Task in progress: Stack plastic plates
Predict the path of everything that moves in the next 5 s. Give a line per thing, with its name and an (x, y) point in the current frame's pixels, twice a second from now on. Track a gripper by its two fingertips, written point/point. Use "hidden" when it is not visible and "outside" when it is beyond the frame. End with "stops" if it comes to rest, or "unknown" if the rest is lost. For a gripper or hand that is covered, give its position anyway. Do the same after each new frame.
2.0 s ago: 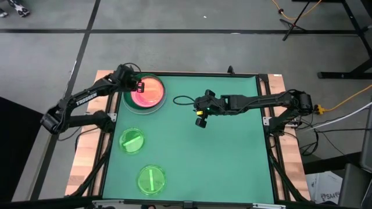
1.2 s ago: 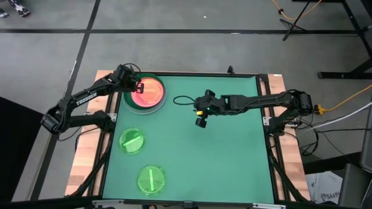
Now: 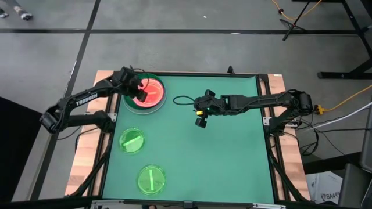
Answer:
robot's left gripper: (146, 95)/(147, 95) (152, 111)/(153, 112) (141, 126)/(141, 128) (138, 125)/(139, 128) (138, 124)/(139, 128) (138, 127)/(138, 131) (137, 126)/(137, 131) (137, 128)/(138, 132) (145, 128)/(146, 132) (153, 126)/(153, 130) (149, 122)/(148, 126)

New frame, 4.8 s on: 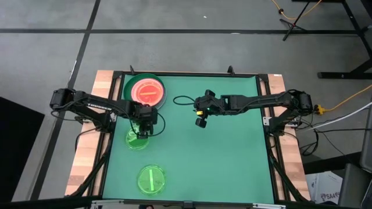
translucent green plate: (138, 138) (138, 138) (138, 138) (138, 138) (145, 137) (151, 137) (161, 123) (162, 105) (155, 92) (150, 91) (150, 91)
robot's left gripper: (151, 123)/(150, 128) (149, 120)/(149, 125) (148, 123)/(147, 127) (146, 124)/(145, 128) (146, 125)/(146, 126) (150, 125)/(150, 125) (162, 113)/(162, 113) (157, 93)/(157, 93) (146, 82)/(146, 82) (140, 84)/(140, 84) (139, 84)/(139, 84)

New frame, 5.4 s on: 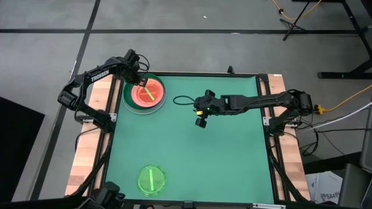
robot's left gripper: (137, 83)/(139, 84) (145, 92)/(146, 92) (152, 112)/(153, 114) (152, 137)/(152, 139) (145, 155)/(146, 157) (145, 163)/(146, 165) (146, 165)/(146, 167) stops
robot's right gripper: (194, 110)/(195, 107) (194, 111)/(195, 108) (195, 111)/(196, 108) (205, 114)/(205, 111) (218, 122)/(218, 118) (222, 122)/(222, 119) (225, 122)/(225, 119) (230, 122)/(230, 119) (233, 121)/(233, 117) stops

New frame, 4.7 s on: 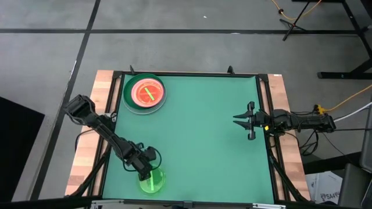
translucent green plate: (151, 180) (151, 180) (157, 166) (165, 147) (171, 128) (166, 104) (155, 90) (152, 90) (150, 92) stops
robot's left gripper: (148, 164)/(149, 166) (148, 167)/(148, 167) (152, 163)/(152, 163) (163, 143)/(163, 143) (165, 116)/(165, 116) (158, 95)/(158, 95) (145, 83)/(145, 83) (141, 86)/(141, 86) (139, 88)/(139, 88) (137, 87)/(139, 88) (137, 84)/(138, 84)

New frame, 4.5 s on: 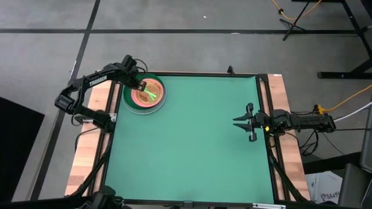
robot's left gripper: (137, 87)/(139, 88) (137, 84)/(138, 84) (157, 84)/(158, 84) (177, 105)/(177, 105) (148, 108)/(148, 108) (144, 119)/(144, 119) (144, 121)/(144, 122) stops

